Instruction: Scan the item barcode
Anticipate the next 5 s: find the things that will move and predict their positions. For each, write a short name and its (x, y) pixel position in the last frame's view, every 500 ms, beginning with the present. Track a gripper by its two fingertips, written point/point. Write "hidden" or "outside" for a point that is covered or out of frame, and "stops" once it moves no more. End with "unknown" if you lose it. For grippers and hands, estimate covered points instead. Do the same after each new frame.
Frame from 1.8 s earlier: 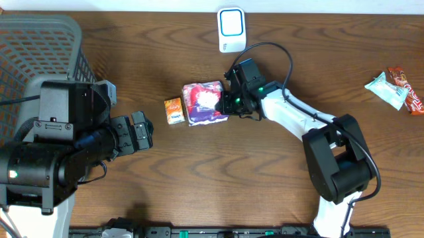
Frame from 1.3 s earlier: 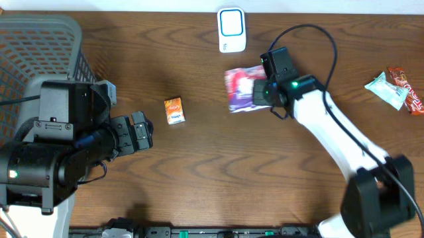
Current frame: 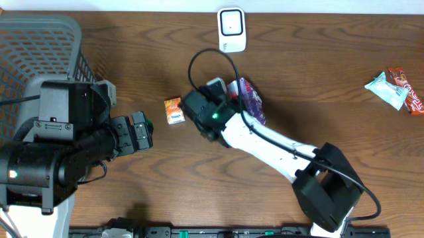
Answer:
purple and pink packet: (246, 104) (234, 109) (224, 114) (224, 114) (221, 114) (235, 109) (262, 101) (260, 105) (256, 109) (252, 112) (245, 93)
right gripper: (232, 97)/(235, 99) (237, 92)/(243, 95) (239, 91)/(248, 95) (229, 102)/(240, 106) (228, 107)/(236, 109) (242, 106)/(246, 107) (264, 101)/(267, 103) (260, 100)/(263, 103) (256, 102)/(260, 105) (251, 107)/(259, 109) (247, 89)/(253, 91)

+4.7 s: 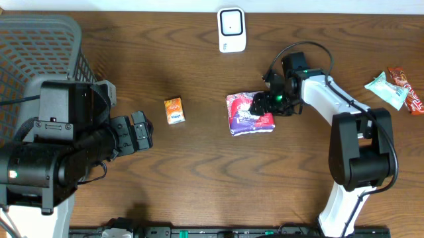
purple and pink packet: (250, 114) (241, 79) (242, 30) (287, 43) (331, 57) (365, 73) (373, 82) (369, 77) stops
right gripper: (250, 108)/(259, 110) (246, 77)/(250, 79) (248, 37)/(250, 41) (292, 48)/(294, 51) (336, 59)/(339, 62) (370, 70)/(374, 73) (374, 66)/(384, 74) (346, 51)/(362, 63) (294, 60)/(311, 70) (238, 82)/(252, 89) (182, 103)/(193, 107)

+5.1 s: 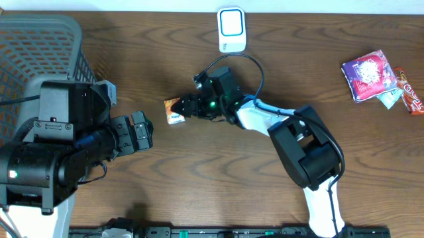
small orange tissue pack: (175, 110) (174, 112) (174, 115) (177, 117) (179, 116) (216, 92) (247, 77) (254, 70) (257, 55) (256, 24) hidden
right gripper: (171, 108)/(181, 111) (171, 112)/(177, 114) (175, 116)/(179, 118) (179, 117)/(182, 120) (181, 115)/(184, 118) (218, 93)/(221, 95) (249, 77)/(251, 80) (255, 72)/(258, 74) (258, 56)/(261, 59) (256, 27)/(259, 30) (245, 11)/(249, 12)

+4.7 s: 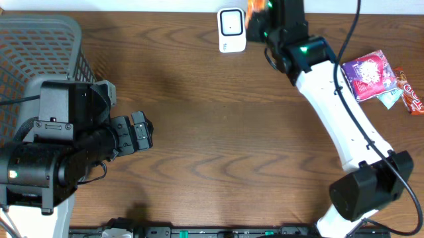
small orange tissue pack: (256, 12) hidden hidden hidden hidden hidden hidden (390, 116) (390, 125) (390, 135) (390, 138)
right gripper: (255, 16)/(258, 18) (239, 7)/(243, 8) (231, 3)/(235, 5) (232, 3)/(236, 4) (258, 7)/(262, 9) (332, 32)/(336, 33) (377, 70)/(382, 72) (380, 87)/(398, 95) (375, 84)/(393, 95) (370, 82)/(387, 95) (344, 139)/(359, 150)

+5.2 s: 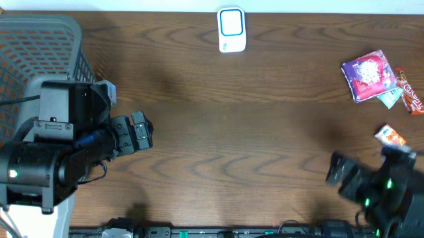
right gripper: (329, 177)/(342, 186) (314, 202)/(321, 216) (312, 192)/(318, 211) (298, 168)/(323, 169) (289, 148)/(326, 134) (290, 142)/(327, 129) (293, 139)/(331, 131) (298, 137)/(337, 130) (301, 136)/(341, 132) stops

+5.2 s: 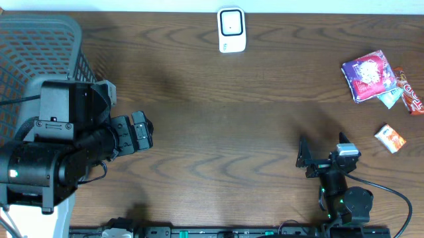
left gripper: (152, 127)/(148, 132) (147, 127)/(145, 133) (143, 127)/(142, 133) (137, 124)/(150, 133) (130, 121)/(159, 133) (126, 122)/(164, 134) (120, 129)/(158, 136) (114, 133)/(151, 134) (111, 134)/(149, 134) stops

